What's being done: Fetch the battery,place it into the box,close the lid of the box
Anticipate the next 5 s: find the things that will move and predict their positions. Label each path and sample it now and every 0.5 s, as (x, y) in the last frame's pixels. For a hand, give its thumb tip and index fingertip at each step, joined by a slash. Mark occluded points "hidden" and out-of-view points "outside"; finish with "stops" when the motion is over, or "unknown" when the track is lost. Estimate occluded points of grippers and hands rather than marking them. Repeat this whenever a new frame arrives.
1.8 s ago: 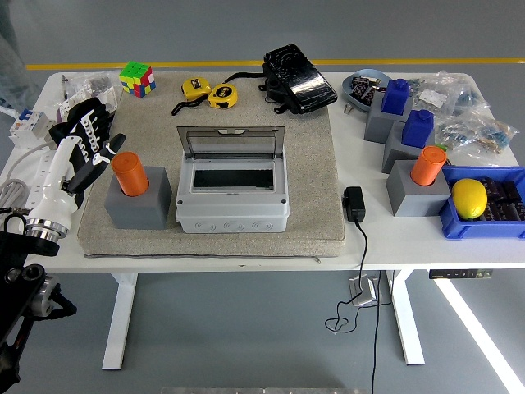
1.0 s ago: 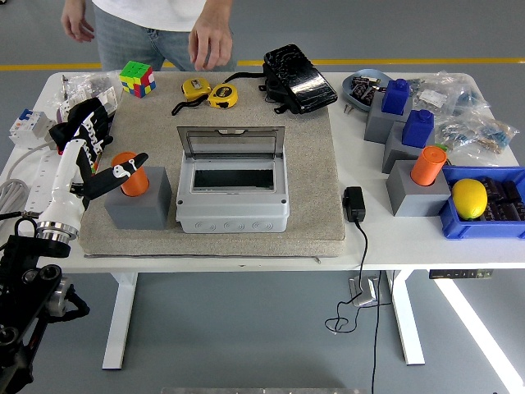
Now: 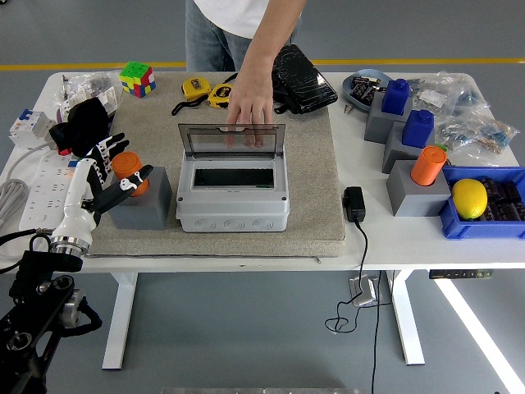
left robot hand: (151, 167)/(123, 135) (153, 163)/(127, 133) (158, 161)/(134, 134) (164, 163)/(139, 135) (168, 173)/(141, 139) (169, 171)/(142, 138) (172, 171)/(149, 154) (170, 170)/(148, 162) (166, 163)/(141, 160) (164, 161)/(139, 159) (164, 152)/(138, 151)

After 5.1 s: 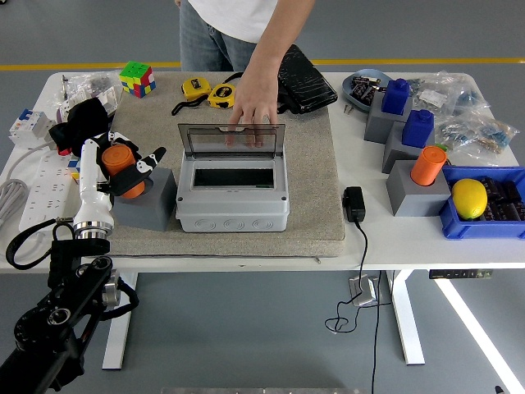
orange cylindrical battery: (124, 171) (137, 140) (179, 152) (218, 167) (244, 180) (257, 176) (266, 174) (267, 177) (266, 181) (268, 179) (269, 175)
left robot hand: (164, 149)/(138, 149) (187, 136)/(158, 126) (216, 163)/(199, 138) (246, 190)/(239, 153) (271, 205)/(266, 167) (284, 200)/(278, 164) (293, 197)/(287, 161) (293, 201)/(288, 165) (292, 208)/(286, 171) (303, 206)/(303, 156) (315, 200)/(318, 136)
right robot hand: (495, 392)/(497, 387) (495, 392)/(498, 385) (496, 392)/(501, 382) (497, 392)/(502, 380) (497, 392)/(503, 378) (497, 392)/(502, 376) stops

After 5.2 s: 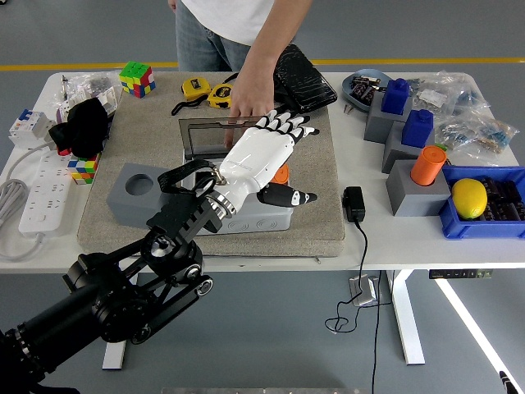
orange cylindrical battery: (269, 174) (263, 175) (257, 175) (248, 178) (242, 179) (237, 180) (235, 181) (237, 182) (242, 182) (251, 182) (259, 182)
tinted transparent box lid: (233, 137) (233, 137) (233, 137) (233, 137) (232, 139) (233, 142) (233, 143) (234, 147) (234, 151) (235, 161) (235, 171)
left robot hand: (316, 197)/(318, 131) (316, 178)/(307, 110) (323, 167)/(297, 106) (322, 159)/(292, 94) (313, 154)/(284, 91) (290, 153)/(260, 98) (271, 160)/(243, 115) (263, 172)/(236, 132) (261, 181)/(236, 143) (258, 188)/(236, 152) (235, 156)/(210, 118)
human hand on the right: (231, 121)/(229, 148) (305, 111)/(310, 119) (268, 163)/(276, 188) (253, 146)/(255, 171) (242, 97)/(246, 117) (231, 115)/(231, 140) (227, 122)/(228, 146) (227, 125)/(227, 145) (227, 127)/(228, 145) (227, 127)/(228, 146) (193, 98)/(196, 113)
human hand on the left: (176, 5)/(175, 12) (169, 22)/(162, 18) (168, 15)/(162, 10) (168, 17)/(162, 12) (168, 22)/(162, 17) (167, 22)/(160, 17) outside outside outside outside outside

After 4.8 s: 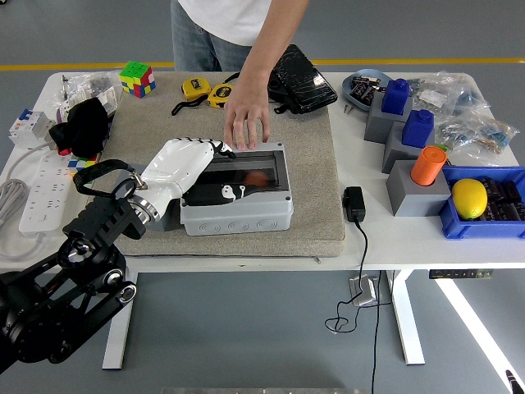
orange cylindrical battery: (256, 182) (263, 182) (268, 184) stops
left robot hand: (257, 188)/(235, 156) (201, 108)/(174, 61) (109, 75)/(109, 43) (20, 87)/(47, 77) (25, 113)/(30, 110) (34, 120)/(30, 112) (31, 113)/(24, 104) (26, 108)/(18, 98) (15, 104)/(15, 95) (9, 101)/(14, 93) (4, 99)/(12, 92)
right robot hand: (500, 392)/(508, 372) (498, 392)/(504, 373) (496, 392)/(500, 374) (494, 392)/(497, 380) (491, 392)/(491, 386) (491, 392)/(492, 389) (490, 392)/(492, 383) (490, 392)/(491, 378) (490, 392)/(492, 375) stops
human hand on the right: (227, 127)/(228, 146) (141, 55)/(147, 64) outside outside outside outside outside outside outside outside outside

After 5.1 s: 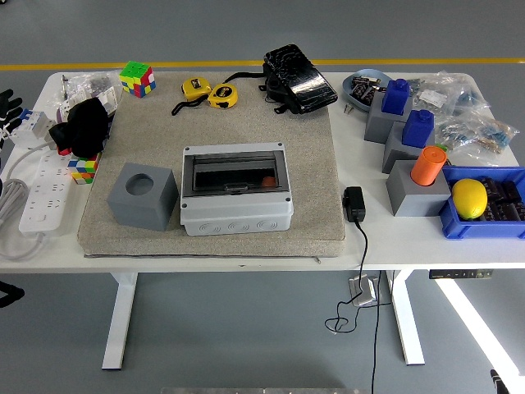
left robot hand: (3, 98)/(11, 92) (10, 98)/(16, 91) (5, 102)/(12, 89) (0, 114)/(5, 88) (0, 119)/(1, 89) outside (21, 118)/(8, 108) outside (0, 131)/(2, 102) (11, 140)/(0, 129) (18, 103)/(5, 83)

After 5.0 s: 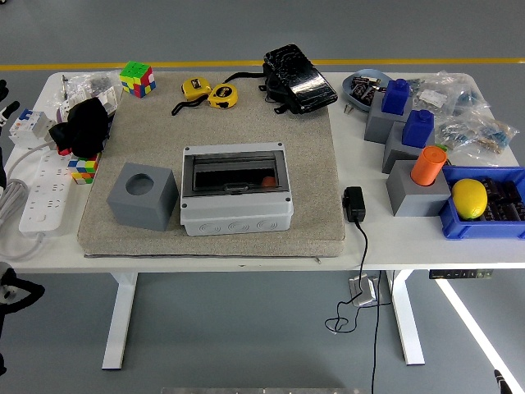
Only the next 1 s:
left robot hand: (18, 103)/(5, 83) outside (7, 112)/(4, 103)

